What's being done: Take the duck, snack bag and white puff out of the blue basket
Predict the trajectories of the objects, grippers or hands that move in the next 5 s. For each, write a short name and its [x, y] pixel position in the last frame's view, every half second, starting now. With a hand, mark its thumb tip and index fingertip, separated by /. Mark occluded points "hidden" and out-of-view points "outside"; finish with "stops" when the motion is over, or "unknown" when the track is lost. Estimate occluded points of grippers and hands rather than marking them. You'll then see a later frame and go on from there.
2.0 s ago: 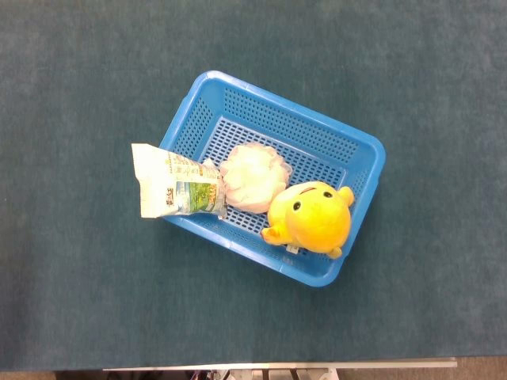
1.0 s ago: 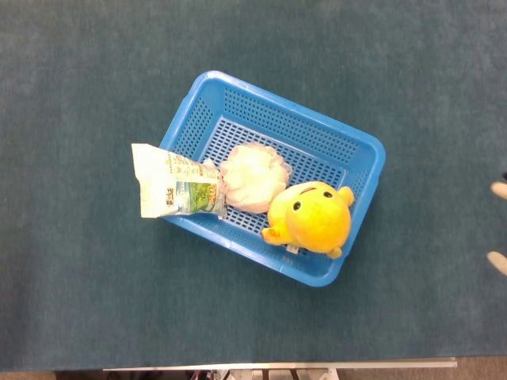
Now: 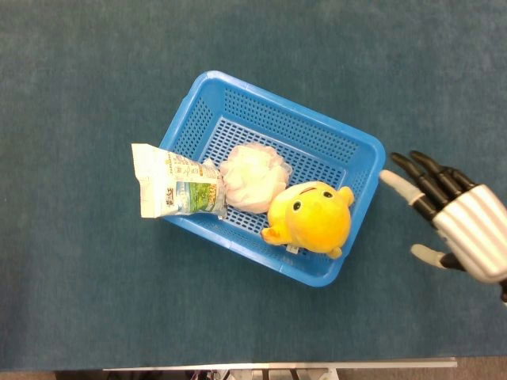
yellow plush duck: [310, 218] [310, 218] [310, 218] [315, 222] [318, 218] [355, 198] [433, 214] [462, 248] [480, 256] [481, 266] [482, 264]
left robot hand: outside outside outside outside outside outside outside [2, 259]/[0, 234] [3, 259]/[1, 235] [14, 257]/[13, 229] [54, 248]/[60, 206]
right robot hand: [414, 249]/[383, 174] [365, 252]/[322, 183] [348, 255]/[301, 188] [348, 250]/[318, 202] [354, 245]/[329, 195] [396, 240]/[370, 183] [469, 264]/[448, 199] [501, 287]/[484, 223] [505, 284]/[500, 202] outside [505, 296]/[505, 227]

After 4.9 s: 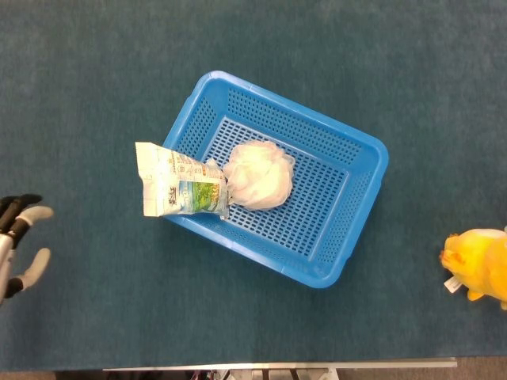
peanut snack bag: [180, 183] [180, 183] [180, 183] [181, 182] [188, 179] [195, 176] [199, 174] [202, 173] [200, 173] [199, 174] [191, 173]
left robot hand: [46, 251]/[51, 212] [86, 235]/[98, 184] [127, 226]/[144, 168] [154, 221]/[176, 165] [168, 216]/[193, 163] [181, 212]/[205, 169] [190, 209]/[212, 180] [195, 203]/[216, 178] [189, 198]/[213, 169] [185, 195]/[204, 182] [181, 196]/[195, 186]
right robot hand: [505, 297]/[505, 229] [505, 294]/[503, 222] [505, 295]/[503, 223] [505, 297]/[505, 227] [505, 299]/[505, 230] [505, 300]/[505, 232] [505, 301]/[505, 234] [505, 302]/[505, 236] [505, 304]/[505, 239] stops

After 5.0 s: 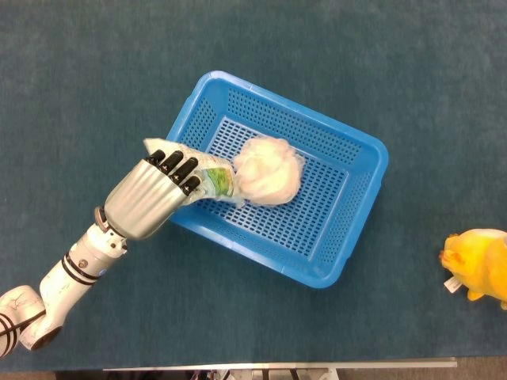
peanut snack bag: [191, 173] [181, 174] [145, 155] [93, 136] [82, 145] [137, 107] [142, 105] stops
left robot hand: [181, 196]/[195, 186] [174, 206]/[189, 190] [136, 191]/[150, 169] [89, 167]/[100, 145] [75, 168]/[85, 138] [84, 167]/[95, 96] [150, 197]/[159, 138] [197, 223]/[217, 161] [215, 220]/[237, 159] [225, 220]/[247, 161] [233, 218]/[257, 160]

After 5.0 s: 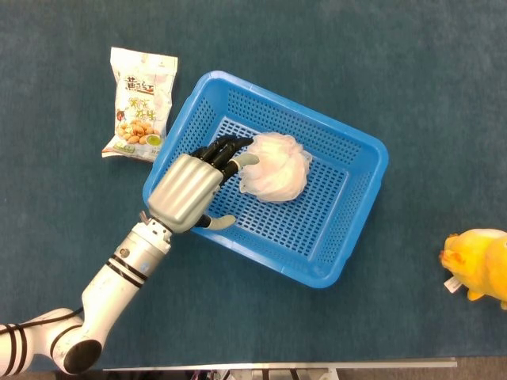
white bath puff: [275, 167] [275, 167] [275, 167] [275, 167] [275, 167] [275, 167] [276, 169] [279, 177] [279, 190] [265, 193] [254, 188]
left robot hand: [233, 218]/[257, 160] [243, 214]/[266, 157] [247, 212]/[272, 156] [248, 209]/[274, 154] [251, 208]/[278, 152] [258, 210]/[288, 152] [261, 213]/[291, 157] [266, 215]/[292, 164] [271, 217]/[285, 179] [265, 213]/[268, 191] [257, 207]/[254, 195]

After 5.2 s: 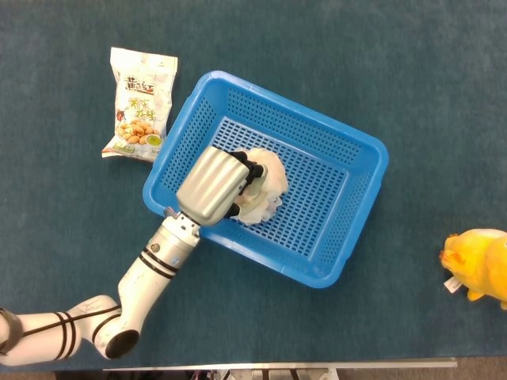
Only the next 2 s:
white bath puff: [252, 185] [200, 143] [116, 123] [117, 131] [120, 224]
left robot hand: [254, 205]/[250, 194] [207, 165]/[204, 151] [127, 132]/[129, 113] [121, 130]/[120, 90] [115, 155]/[111, 111]

